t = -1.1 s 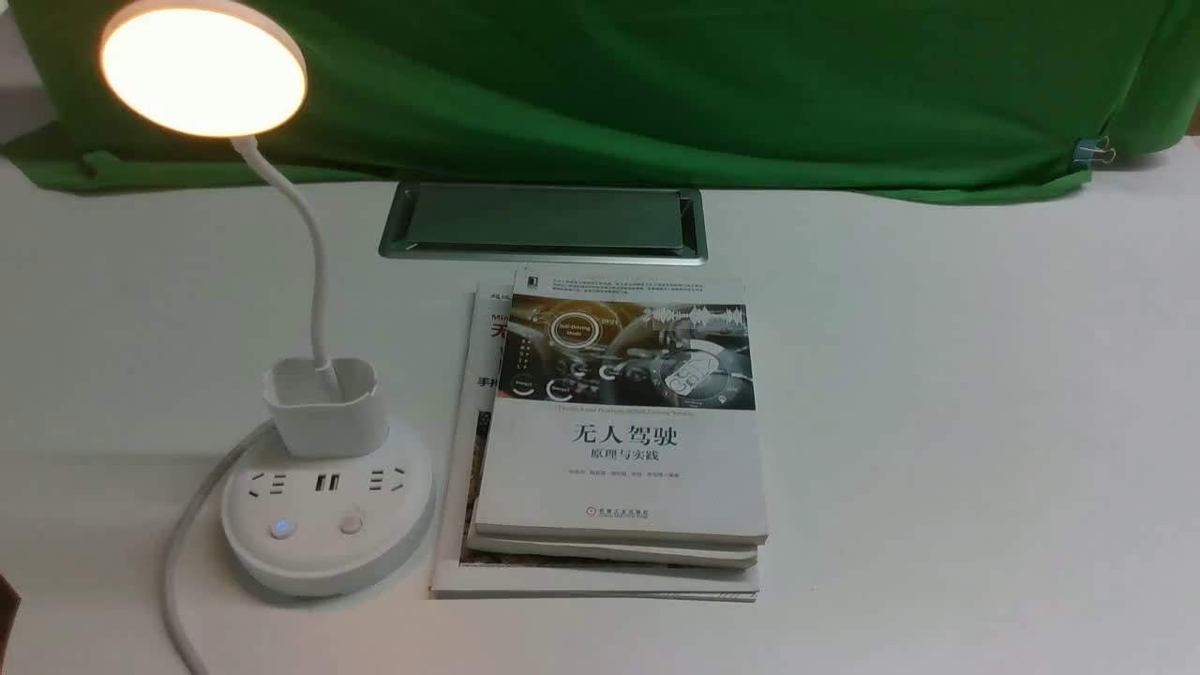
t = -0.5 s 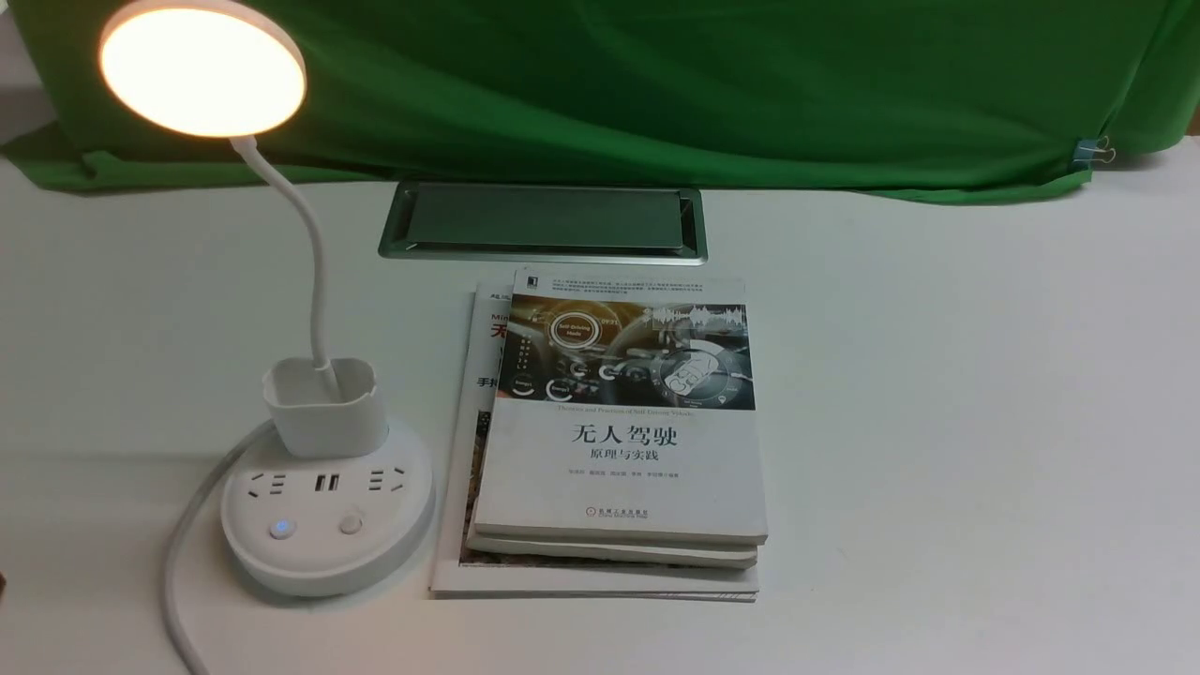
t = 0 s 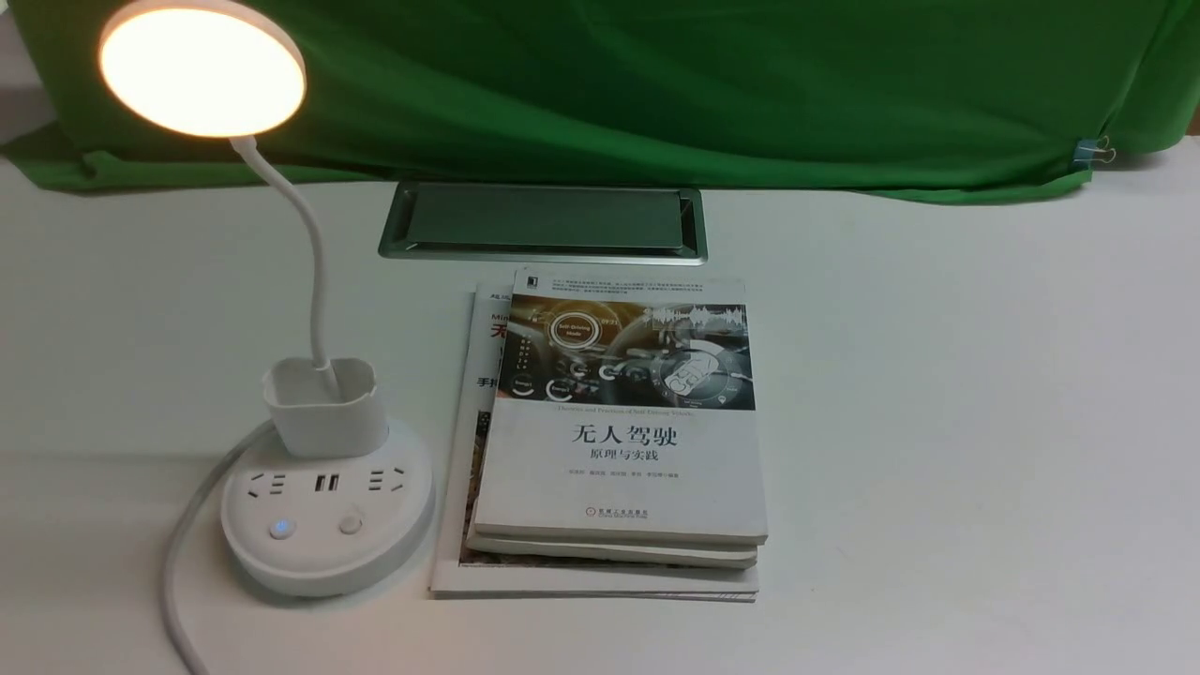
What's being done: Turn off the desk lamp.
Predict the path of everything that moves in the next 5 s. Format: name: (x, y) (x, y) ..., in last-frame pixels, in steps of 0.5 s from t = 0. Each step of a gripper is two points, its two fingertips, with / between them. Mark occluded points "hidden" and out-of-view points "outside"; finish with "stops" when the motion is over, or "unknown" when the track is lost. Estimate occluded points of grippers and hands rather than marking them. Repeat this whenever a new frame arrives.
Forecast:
robot's left gripper: outside outside (271, 540)/(273, 540) (359, 516)/(361, 518) (371, 534)/(374, 535) (372, 486)/(375, 487) (376, 513)/(379, 514) (382, 535)/(385, 537) (374, 515)/(377, 517) (374, 484)/(377, 485) (371, 533)/(374, 535)

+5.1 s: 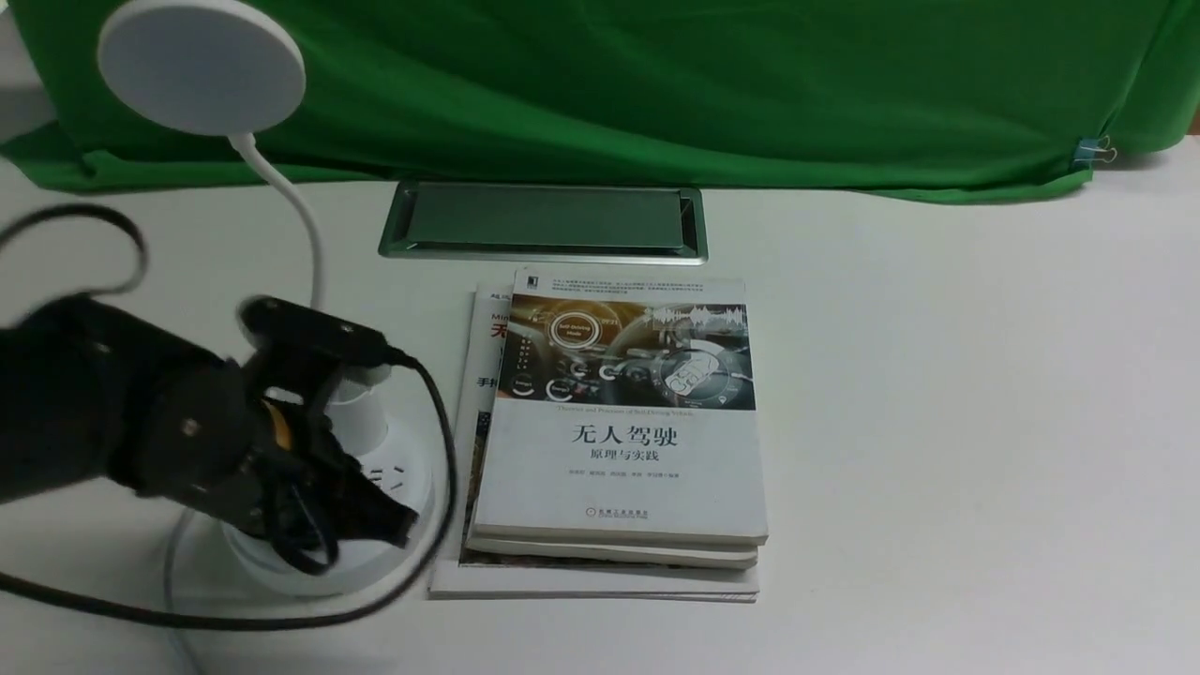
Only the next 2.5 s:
robot's left gripper: (358, 528)/(360, 530) (251, 446)/(254, 447) outside outside outside (17, 611)/(22, 611)

